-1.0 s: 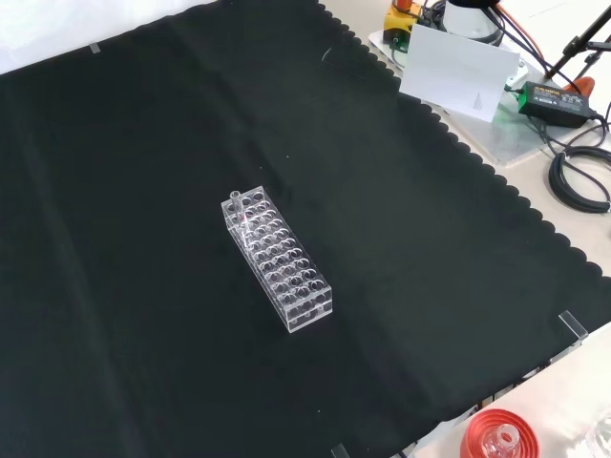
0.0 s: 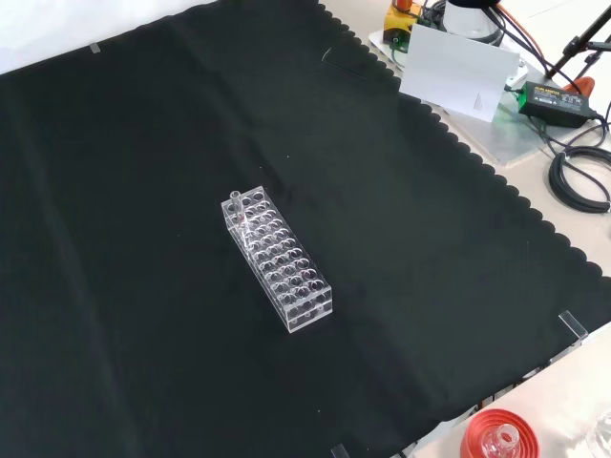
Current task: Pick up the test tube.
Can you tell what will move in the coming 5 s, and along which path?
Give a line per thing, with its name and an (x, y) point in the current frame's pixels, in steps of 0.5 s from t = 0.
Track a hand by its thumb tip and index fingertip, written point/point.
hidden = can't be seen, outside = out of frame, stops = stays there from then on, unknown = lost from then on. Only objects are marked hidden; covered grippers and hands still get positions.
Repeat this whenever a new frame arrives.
robot hand: outside outside (293, 35)/(209, 27) (293, 85)/(212, 90) (287, 133)/(210, 147) (280, 166)/(209, 183) (273, 189)/(205, 210) (265, 195)/(213, 212) (258, 196)/(224, 208) (253, 199)/(228, 210) (252, 200)/(236, 208)

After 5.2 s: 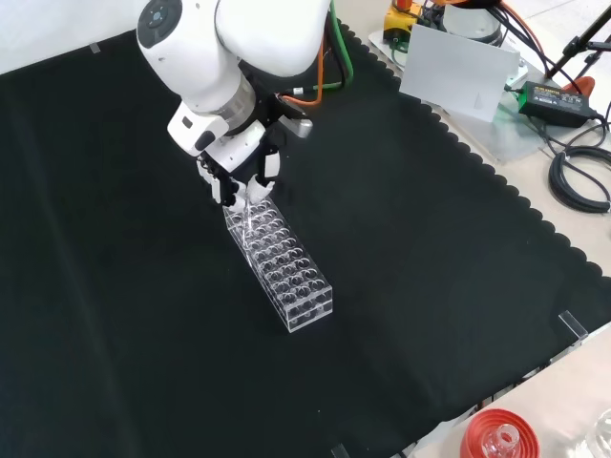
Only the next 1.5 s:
clear glass test tube: (246, 220) (247, 219) (238, 205) (229, 191)
robot hand: (252, 199)/(241, 206) (252, 198)/(242, 204) (245, 182)/(233, 188) (238, 167)/(225, 172)

